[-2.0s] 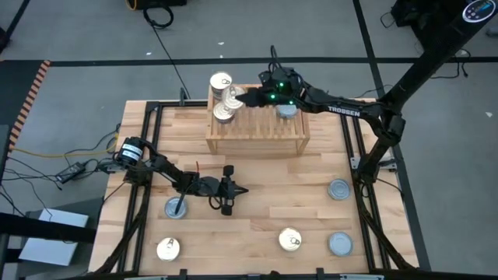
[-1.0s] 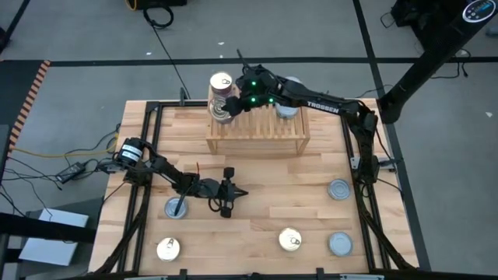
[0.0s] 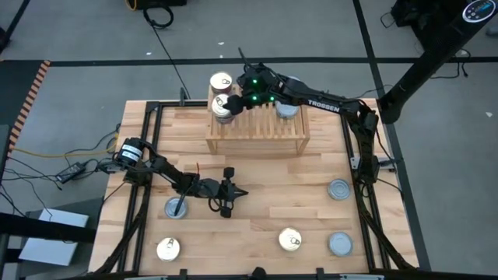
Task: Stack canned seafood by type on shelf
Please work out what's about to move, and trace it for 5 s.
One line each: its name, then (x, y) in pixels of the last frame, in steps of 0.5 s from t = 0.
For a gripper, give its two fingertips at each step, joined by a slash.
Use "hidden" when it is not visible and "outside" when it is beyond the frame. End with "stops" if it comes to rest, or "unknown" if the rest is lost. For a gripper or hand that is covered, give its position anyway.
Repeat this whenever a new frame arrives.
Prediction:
robot's right gripper: (223, 107)/(232, 103) (223, 107)/(232, 103) (221, 103)/(231, 97) (223, 105)/(232, 99) (253, 113)/(253, 112) (239, 127)/(239, 126) (229, 121)/(229, 121) (237, 126)/(237, 125) (280, 112)/(280, 112) (285, 112)/(285, 112) (289, 114)/(289, 114)

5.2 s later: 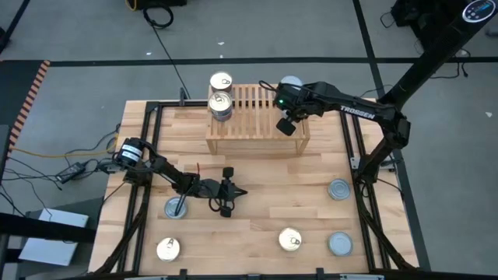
robot's right gripper: (292, 114)/(292, 114) (295, 114)/(295, 114) (298, 115)/(298, 114) (285, 92)/(285, 92) (290, 87)/(290, 87) (292, 89)/(292, 89) (293, 89)/(293, 89) (290, 86)/(290, 86) (297, 114)/(297, 114) (291, 115)/(291, 115) (292, 115)/(292, 115)

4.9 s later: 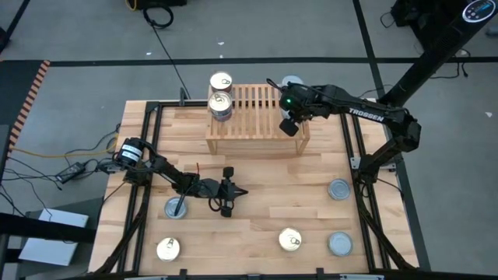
robot's right gripper: (291, 116)/(291, 115) (297, 130)/(297, 130) (307, 184)/(307, 183) (328, 240)/(328, 240) (334, 246)/(334, 246) (335, 244)/(335, 243) (331, 233)/(331, 233) (311, 209)/(311, 208) (285, 195)/(285, 195) (276, 196)/(276, 196) (284, 198)/(284, 198)

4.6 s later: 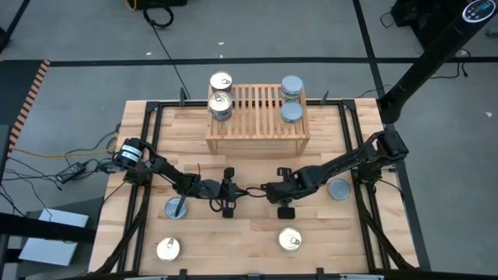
robot's left gripper: (249, 193)/(249, 194) (249, 194)/(249, 194) (248, 197)/(248, 197) (252, 203)/(252, 203) (257, 206)/(256, 207) (261, 201)/(257, 208) (261, 203)/(258, 207) (261, 203)/(260, 205) (261, 206)/(261, 206) (265, 206)/(265, 206) (268, 199)/(268, 199)
robot's right gripper: (276, 196)/(276, 196) (284, 199)/(284, 199) (263, 200)/(263, 199) (274, 201)/(274, 201) (291, 195)/(291, 195) (294, 192)/(294, 192) (293, 192)/(293, 192) (293, 192)/(293, 192) (293, 192)/(293, 192) (292, 194)/(292, 193) (290, 197)/(290, 197)

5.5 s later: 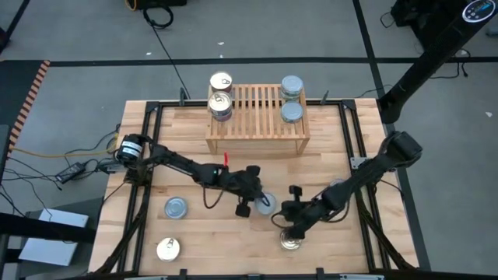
robot's left gripper: (264, 196)/(264, 196) (259, 189)/(259, 189) (255, 188)/(255, 188) (255, 185)/(255, 185) (258, 181)/(258, 181) (260, 185)/(260, 185) (261, 187)/(261, 187) (260, 183)/(260, 183) (261, 186)/(261, 186) (261, 180)/(260, 185) (261, 187)/(261, 188)
robot's right gripper: (280, 214)/(280, 213) (274, 215)/(274, 214) (275, 213)/(275, 212) (278, 208)/(278, 207) (275, 212)/(275, 211) (271, 217)/(271, 217) (267, 214)/(267, 213) stops

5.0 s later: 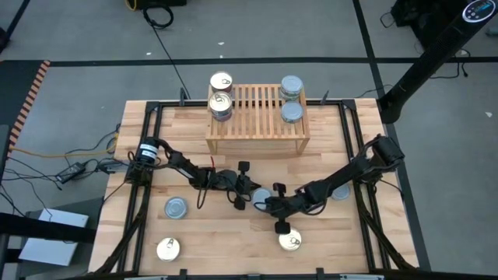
robot's left gripper: (261, 187)/(261, 188) (260, 188)/(260, 188) (260, 188)/(260, 188) (260, 189)/(260, 189) (260, 191)/(260, 192) (260, 194)/(260, 194) (260, 193)/(260, 193) (250, 184)/(250, 184) (249, 191)/(249, 192) stops
robot's right gripper: (266, 210)/(266, 210) (265, 210)/(265, 210) (265, 210)/(265, 209) (262, 208)/(262, 207) (260, 204)/(260, 203) (259, 199)/(259, 199) (258, 198)/(258, 197) (258, 198)/(258, 197) (255, 198)/(256, 194) (255, 205)/(256, 192) (260, 205)/(259, 190)

